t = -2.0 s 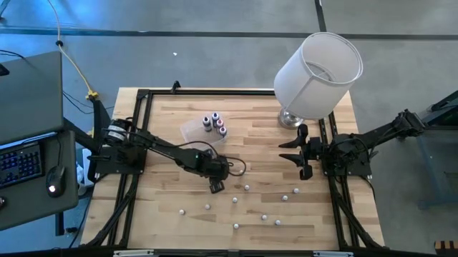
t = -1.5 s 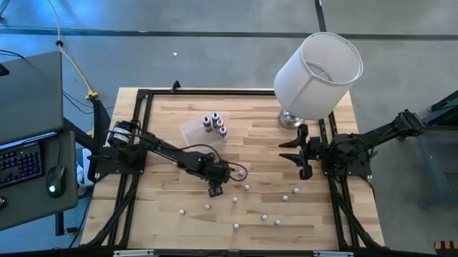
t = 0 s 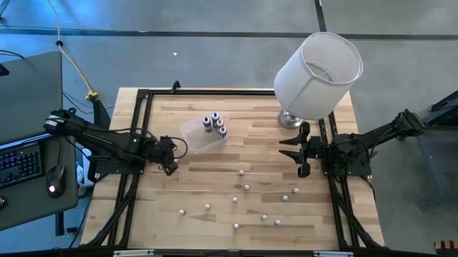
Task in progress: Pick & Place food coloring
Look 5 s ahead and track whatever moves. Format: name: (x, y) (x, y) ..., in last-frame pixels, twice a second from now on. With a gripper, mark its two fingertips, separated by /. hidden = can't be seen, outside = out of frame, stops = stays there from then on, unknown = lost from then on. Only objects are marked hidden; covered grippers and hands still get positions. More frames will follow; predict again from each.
small food coloring bottle: (241, 173) (241, 173) (241, 173) (241, 173) (241, 173) (241, 173) (241, 173) (241, 173) (241, 173) (243, 179) (241, 184)
robot's left gripper: (171, 155)/(174, 159) (171, 158)/(174, 163) (172, 163)/(174, 166) (178, 148)/(180, 151) (192, 130)/(194, 133) (190, 134)/(193, 138) (181, 122)/(184, 127) (186, 138)/(187, 143) stops
robot's right gripper: (279, 150)/(279, 142) (280, 138)/(283, 131) (289, 125)/(293, 117) (282, 117)/(286, 110) (281, 117)/(285, 110) (281, 117)/(285, 111) (280, 118)/(284, 111) (254, 148)/(254, 141) (239, 169)/(240, 163) (237, 175)/(238, 169) (239, 174)/(240, 169)

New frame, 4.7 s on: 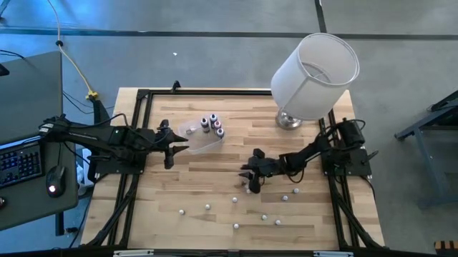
small food coloring bottle: (244, 183) (239, 186) (237, 183) (236, 178) (232, 172) (218, 153) (210, 141) (208, 141) stops
robot's left gripper: (188, 140)/(189, 146) (187, 140)/(188, 146) (187, 140)/(188, 146) (188, 141)/(188, 147) (188, 142)/(188, 148) (188, 142)/(188, 148) (188, 141)/(189, 147) (189, 145)/(189, 150) (182, 192)/(178, 197) (181, 210)/(177, 215) (182, 213)/(178, 219)
robot's right gripper: (239, 175)/(240, 170) (236, 176)/(237, 170) (233, 186)/(232, 177) (236, 179)/(236, 172) (234, 174)/(235, 171) (210, 155)/(211, 152) (209, 137)/(211, 134) (207, 141)/(210, 135) (205, 157)/(206, 149) (207, 163)/(208, 156) (207, 168)/(207, 160)

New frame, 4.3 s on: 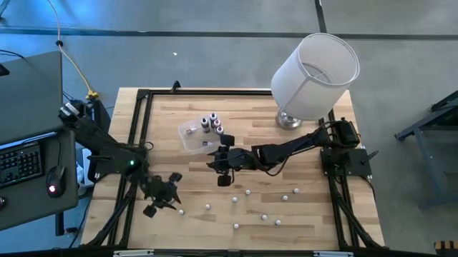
small food coloring bottle: (182, 212) (182, 211) (182, 211) (183, 209) (185, 208) (190, 193) (199, 158) (205, 139) (209, 128) (212, 132) (214, 136)
robot's left gripper: (180, 204)/(176, 209) (181, 214)/(177, 219) (182, 213)/(178, 218) (185, 209)/(181, 214) (185, 209)/(182, 212) (194, 201)/(192, 204) (201, 155)/(201, 159) (200, 136)/(201, 140) (200, 139)/(201, 144) (199, 132)/(200, 139) (183, 126)/(184, 133)
robot's right gripper: (207, 162)/(208, 155) (207, 165)/(208, 157) (207, 168)/(207, 160) (207, 167)/(207, 160) (207, 167)/(207, 160) (207, 166)/(208, 159) (206, 166)/(207, 159) (206, 166)/(207, 159) (206, 166)/(207, 159) (205, 164)/(206, 157) (221, 185)/(220, 179)

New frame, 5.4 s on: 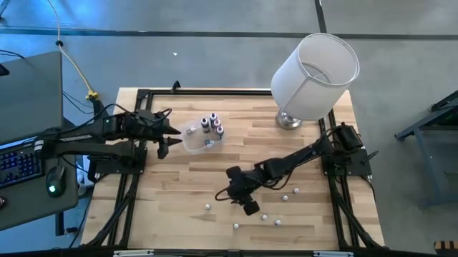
small food coloring bottle: (235, 200) (235, 200) (234, 199) (230, 193) (210, 153) hidden hidden (208, 136) stops
robot's right gripper: (231, 202)/(228, 195) (235, 204)/(232, 195) (234, 205)/(231, 197) (230, 199)/(229, 196) (203, 154)/(203, 151) (204, 142)/(204, 138) (202, 148)/(203, 141) (233, 189)/(231, 183) (246, 192)/(245, 186) (240, 188)/(239, 182) (236, 186)/(236, 180)

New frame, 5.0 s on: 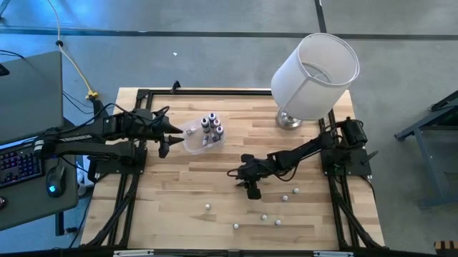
small food coloring bottle: hidden (240, 181) (225, 165) (205, 135) hidden hidden hidden (202, 132) stops
robot's left gripper: (182, 132)/(184, 139) (182, 132)/(184, 139) (182, 132)/(184, 139) (182, 129)/(184, 136) (182, 129)/(183, 136) (181, 130)/(182, 137) (181, 131)/(182, 137) (188, 165)/(184, 173) (193, 184)/(189, 191) (205, 200)/(201, 207) (212, 204)/(209, 211)
robot's right gripper: (236, 186)/(236, 180) (236, 184)/(236, 180) (221, 165)/(221, 163) (202, 134)/(202, 131) (204, 128)/(205, 126) (204, 129)/(206, 125) (200, 149)/(201, 145) (219, 173)/(219, 168) (224, 172)/(224, 167) (226, 184)/(225, 179) (227, 185)/(227, 179)

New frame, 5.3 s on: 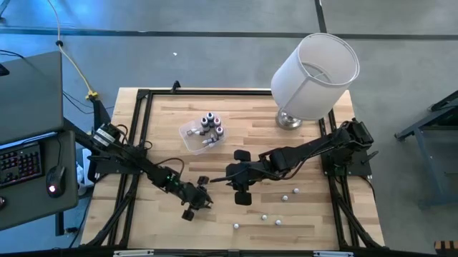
small food coloring bottle: (208, 205) (206, 165) (203, 138) (204, 131) stops
small food coloring bottle: (235, 226) (235, 226) (235, 226) (235, 226) (235, 226) (235, 226) (235, 226) (235, 225) (232, 218) (222, 197) (211, 166)
robot's left gripper: (212, 205)/(210, 208) (214, 167)/(214, 171) (204, 139)/(205, 141) (202, 135)/(204, 139) (203, 134)/(205, 138) (208, 136)/(208, 141) (207, 139)/(206, 144) (207, 139)/(206, 144) (206, 140)/(206, 144) (206, 138)/(206, 143) (201, 138)/(201, 143)
robot's right gripper: (227, 184)/(227, 179) (227, 184)/(227, 179) (227, 184)/(227, 179) (230, 184)/(230, 179) (227, 186)/(227, 181) (233, 208)/(232, 202) (237, 220)/(233, 212) (236, 231)/(230, 223) (232, 224)/(229, 219) (222, 205)/(220, 202) (205, 169)/(205, 166)

